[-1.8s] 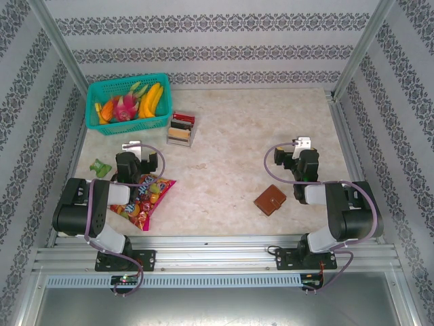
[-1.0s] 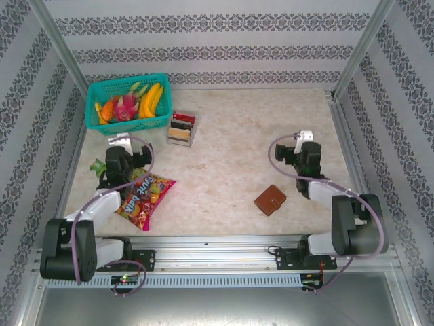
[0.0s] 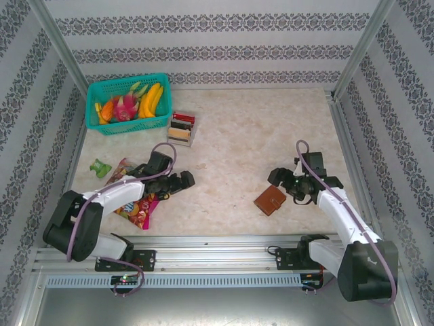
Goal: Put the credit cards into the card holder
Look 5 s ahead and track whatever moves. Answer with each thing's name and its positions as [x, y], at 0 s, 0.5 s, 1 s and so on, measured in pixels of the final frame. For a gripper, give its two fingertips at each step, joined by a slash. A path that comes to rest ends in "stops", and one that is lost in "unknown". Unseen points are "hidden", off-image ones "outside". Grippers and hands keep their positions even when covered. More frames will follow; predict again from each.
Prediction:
brown leather card holder: [270, 200] [263, 199] [254, 197] [242, 193] stops
clear tray of cards: [182, 129] [182, 129] [182, 129] [182, 129] [182, 129] [182, 129] [182, 129] [182, 129] [182, 129] [182, 129] [192, 129]
red credit card: [184, 117] [184, 117] [184, 117] [184, 117] [184, 117] [184, 117] [184, 117] [184, 117] [184, 117] [184, 117] [194, 118]
robot's left gripper: [172, 192]/[192, 184] [167, 184]/[186, 175] [162, 157]/[180, 144] [155, 140]/[169, 126] [154, 139]/[169, 126] [155, 138]/[169, 125] [155, 137]/[169, 124] [157, 140]/[171, 128] [163, 127]/[181, 120] [167, 129]/[185, 125] [177, 127]/[193, 125]
robot's right gripper: [271, 179]/[286, 189] [259, 191]/[271, 197] [227, 183]/[238, 188] [204, 128]/[212, 131] [195, 122]/[200, 124] [193, 124]/[197, 126] [195, 124]/[197, 125] [205, 131]/[209, 132] [204, 128]/[214, 132] [205, 126]/[216, 131] [213, 134]/[224, 139]

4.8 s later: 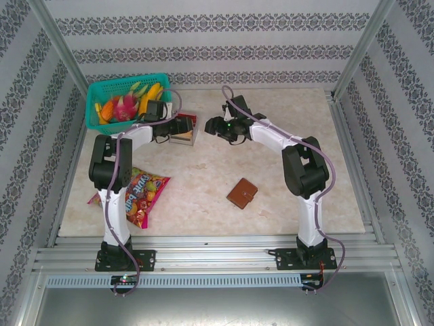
brown leather card holder: [242, 193] [242, 193] [242, 193] [242, 193] [242, 193] [242, 193] [242, 193] [242, 193] [231, 195] [226, 194] [227, 195]
clear tray of cards: [184, 129] [203, 130] [239, 141] [241, 141] [240, 143] [235, 147] [236, 152] stops
red credit card: [186, 117] [206, 118] [239, 128] [240, 129] [242, 131] [242, 135] [245, 141] stops
robot's left gripper: [172, 128]/[190, 125] [192, 127]/[207, 130] [224, 141]/[237, 148] [213, 141]/[225, 139] [214, 134]/[222, 128] [223, 135]/[231, 130] [228, 142]/[236, 136] [213, 151]/[226, 144] [209, 178]/[220, 174] [214, 195]/[222, 192] [222, 194]/[227, 192]
robot's right gripper: [207, 130]/[219, 135] [225, 131]/[235, 137] [258, 131]/[268, 138] [253, 131]/[261, 138] [248, 143]/[254, 150] [238, 152]/[245, 158] [255, 168]/[264, 173] [251, 189]/[260, 193] [238, 193]/[242, 194] [234, 190]/[239, 190] [235, 191]/[239, 191]

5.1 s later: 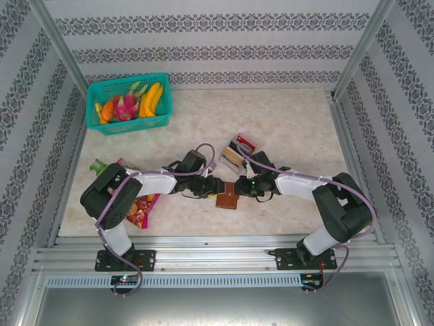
robot's left gripper: [220, 194]/[226, 192] [216, 194]/[223, 192] [222, 193]/[223, 193] [225, 190]/[226, 189] [223, 191]/[224, 191] [222, 188]/[223, 188] [222, 188]/[223, 188] [223, 188]/[223, 188] [211, 189]/[222, 186] [213, 184]/[226, 181] [212, 187]/[220, 185]
robot's right gripper: [235, 191]/[239, 192] [236, 191]/[239, 192] [237, 189]/[242, 190] [234, 184]/[244, 185] [230, 190]/[239, 190] [251, 193]/[257, 193] [243, 184]/[254, 187] [241, 190]/[246, 191] [239, 182]/[240, 182] [235, 182]/[236, 182] [235, 180]/[236, 180]

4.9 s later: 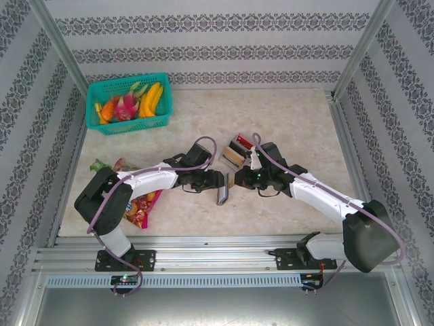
robot's left gripper: [212, 186]/[222, 184] [208, 188]/[209, 188] [208, 189]/[209, 189] [208, 189]/[209, 189] [209, 188]/[209, 188] [209, 188]/[209, 188] [209, 188]/[209, 188] [208, 189]/[208, 189] [203, 190]/[207, 189] [198, 186]/[205, 185] [199, 180]/[202, 179]
robot's right gripper: [234, 181]/[235, 181] [247, 184]/[248, 185] [249, 178]/[258, 180] [229, 179]/[238, 181] [212, 179]/[221, 180] [226, 184]/[234, 185] [231, 188]/[239, 190] [226, 188]/[235, 190] [226, 189]/[240, 190] [219, 192]/[242, 192] [219, 194]/[241, 192]

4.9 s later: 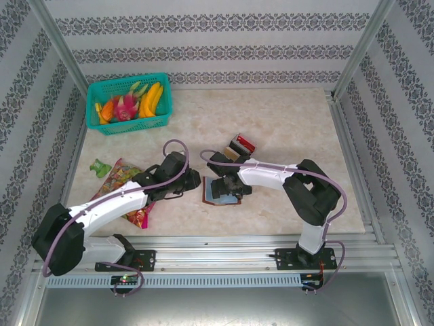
red credit card: [246, 143] [246, 143] [246, 143] [246, 143] [246, 143] [246, 143] [246, 143] [247, 144] [247, 149] [248, 153] [248, 153]
robot's left gripper: [194, 180]/[198, 179] [208, 185]/[209, 184] [204, 190]/[204, 190] [203, 190]/[204, 190] [204, 190]/[204, 190] [203, 186]/[206, 185] [217, 159]/[226, 156] [221, 155]/[229, 150] [221, 155]/[228, 150] [219, 159]/[227, 154] [218, 161]/[226, 156]
robot's right gripper: [219, 194]/[241, 192] [220, 194]/[241, 192] [222, 181]/[244, 182] [218, 183]/[223, 183] [228, 191]/[231, 192] [227, 178]/[235, 179] [244, 146]/[254, 146] [239, 131]/[254, 134] [237, 145]/[249, 149] [243, 149]/[259, 148] [245, 148]/[261, 144]

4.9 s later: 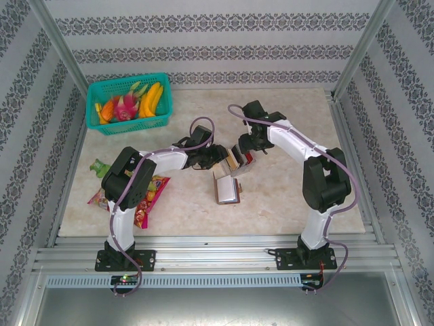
red credit card: [248, 153] [248, 153] [248, 153] [248, 153] [248, 152] [248, 152] [248, 151] [248, 151] [248, 151] [246, 149] [241, 144]
robot's left gripper: [218, 161]/[226, 156] [219, 161]/[225, 157] [219, 161]/[225, 157] [219, 161]/[225, 157] [219, 161]/[225, 157] [219, 161]/[225, 157] [219, 161]/[225, 157] [219, 161]/[225, 157] [218, 162]/[225, 157] [215, 152]/[226, 146] [234, 143]/[238, 138]
robot's right gripper: [246, 149]/[262, 145] [246, 151]/[261, 145] [247, 150]/[259, 145] [248, 149]/[255, 145] [249, 147]/[253, 145] [247, 145]/[248, 145] [243, 149]/[246, 148] [243, 151]/[245, 151] [246, 142]/[246, 142] [251, 153]/[252, 153] [241, 143]/[241, 143]

